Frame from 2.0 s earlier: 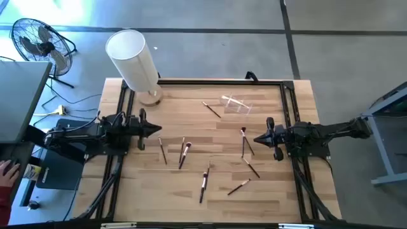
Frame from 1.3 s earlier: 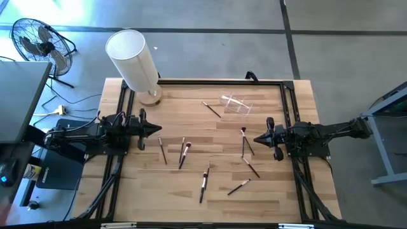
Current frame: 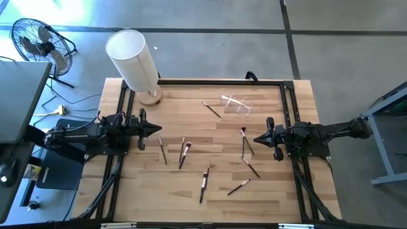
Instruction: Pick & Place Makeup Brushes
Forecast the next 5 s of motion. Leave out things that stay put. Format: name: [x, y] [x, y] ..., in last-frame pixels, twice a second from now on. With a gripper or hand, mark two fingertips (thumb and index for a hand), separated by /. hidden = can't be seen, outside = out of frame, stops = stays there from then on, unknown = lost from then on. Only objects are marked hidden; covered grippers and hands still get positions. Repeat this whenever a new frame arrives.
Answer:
thin black makeup brush: [182, 150] [182, 150] [182, 150] [182, 150] [182, 150] [182, 150] [182, 150] [185, 147] [187, 144] [198, 131] [219, 107]
robot's left gripper: [162, 129]/[162, 129] [162, 129]/[162, 129] [163, 122]/[163, 122] [179, 113]/[179, 113] [186, 125]/[186, 125] [185, 134]/[187, 135] [183, 135]/[185, 136] [183, 136]/[185, 136] [185, 134]/[185, 134] [200, 117]/[200, 117] [226, 83]/[226, 83]

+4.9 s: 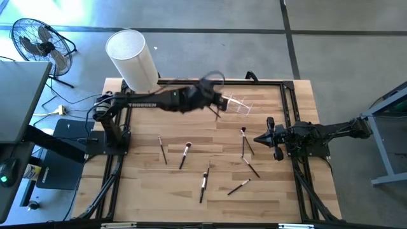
thin black makeup brush: [219, 109] [221, 100] [224, 92] [225, 88] [227, 93] stops
robot's left gripper: [221, 91]/[221, 91] [230, 71]/[230, 71] [229, 77]/[229, 77] [229, 78]/[229, 78] [226, 85]/[228, 86] [227, 112]/[227, 112] [211, 148]/[211, 148] [182, 152]/[182, 152] [175, 145]/[175, 145] stops
robot's right gripper: [254, 141]/[254, 140] [254, 140]/[254, 140] [254, 140]/[254, 140] [254, 140]/[254, 140] [254, 140]/[254, 140] [254, 140]/[254, 140] [254, 140]/[254, 140] [253, 135]/[253, 135] [242, 123]/[242, 123] [238, 131]/[240, 130] [241, 131]/[244, 130]

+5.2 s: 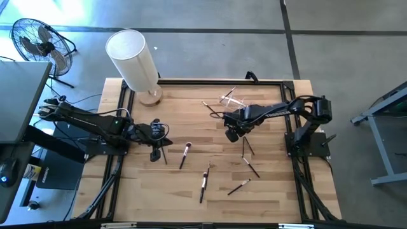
thin black makeup brush: [248, 143] [248, 143] [248, 143] [247, 142] [247, 140] [248, 139] [246, 129] [245, 113] [247, 105] [247, 100] [245, 103]
robot's left gripper: [173, 143]/[173, 143] [173, 143]/[173, 143] [173, 143]/[173, 143] [173, 143]/[173, 143] [173, 143]/[173, 143] [173, 143]/[173, 143] [174, 138]/[174, 138] [174, 131]/[174, 131] stops
robot's right gripper: [241, 132]/[243, 130] [241, 132]/[244, 130] [240, 133]/[242, 131] [239, 133]/[241, 132] [239, 132]/[239, 132] [239, 131]/[240, 131] [244, 127]/[244, 127] [251, 93]/[251, 93] [250, 87]/[250, 87] [246, 91]/[248, 89] [244, 94]/[245, 93]

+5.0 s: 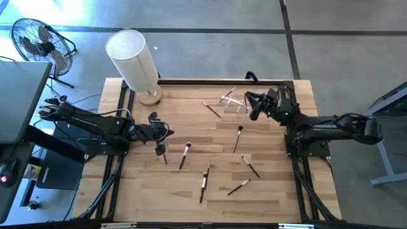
slim fan-headed makeup brush: [238, 139] [238, 139] [238, 139] [238, 139] [239, 140] [242, 137] [239, 114] [237, 107] [236, 100] [235, 95] [235, 95]
robot's left gripper: [174, 132]/[174, 132] [172, 129]/[173, 132] [170, 139]/[170, 140] [170, 140]/[170, 140] [169, 139]/[169, 139] [170, 138]/[170, 138] [174, 130]/[174, 130] [175, 127]/[175, 127] [175, 127]/[175, 127] [174, 124]/[177, 130] [178, 123]/[181, 130]
robot's right gripper: [244, 94]/[245, 93] [232, 108]/[232, 107] [227, 126]/[227, 126] [238, 128]/[243, 128] [240, 130]/[243, 130] [235, 127]/[235, 127] [231, 92]/[231, 92] [239, 79]/[239, 79] [237, 84]/[238, 83] [235, 92]/[237, 90] [244, 122]/[244, 122]

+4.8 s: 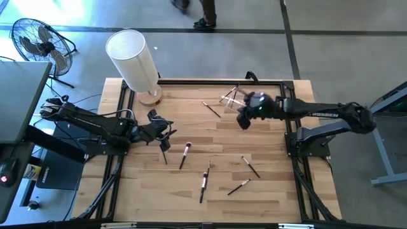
robot's left gripper: [174, 123]/[177, 130] [188, 130]/[192, 138] [200, 159]/[206, 163] [201, 172]/[207, 175] [202, 171]/[209, 174] [202, 174]/[209, 177] [201, 174]/[208, 177] [198, 176]/[204, 180] [200, 174]/[206, 178] stops
robot's right gripper: [238, 111]/[238, 110] [252, 135]/[252, 135] [261, 144]/[261, 144] [261, 146]/[261, 145] [261, 146]/[261, 146] [260, 146]/[260, 146] [259, 146]/[259, 146] [258, 146]/[258, 146] stops

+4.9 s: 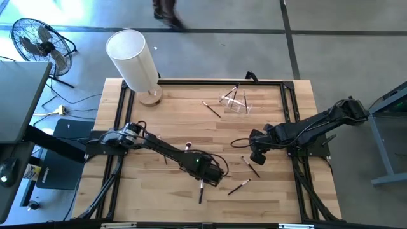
thick black and silver makeup brush: [202, 188] [205, 181] [209, 148] [217, 112] [224, 95] [226, 88] [227, 88] [227, 90] stops
human hand on the right: outside outside outside outside outside [321, 63]/[316, 64] [325, 93]/[320, 95] outside outside outside outside
robot's left gripper: [201, 176]/[206, 179] [203, 175]/[203, 175] [212, 132]/[212, 132] [221, 104]/[221, 104] [229, 70]/[229, 70] [234, 76]/[234, 76] [233, 77]/[233, 77] [234, 78]/[234, 80] [232, 75]/[233, 79] [228, 99]/[228, 100] [214, 141]/[214, 141]
robot's right gripper: [256, 147]/[256, 147] [254, 148]/[254, 147] [259, 151]/[259, 151] [259, 145]/[259, 145] [250, 138]/[250, 138] [246, 133]/[246, 133] [245, 134]/[245, 134] [245, 133]/[245, 133] [245, 135]/[245, 135] [245, 144]/[245, 144] [244, 147]/[244, 146]

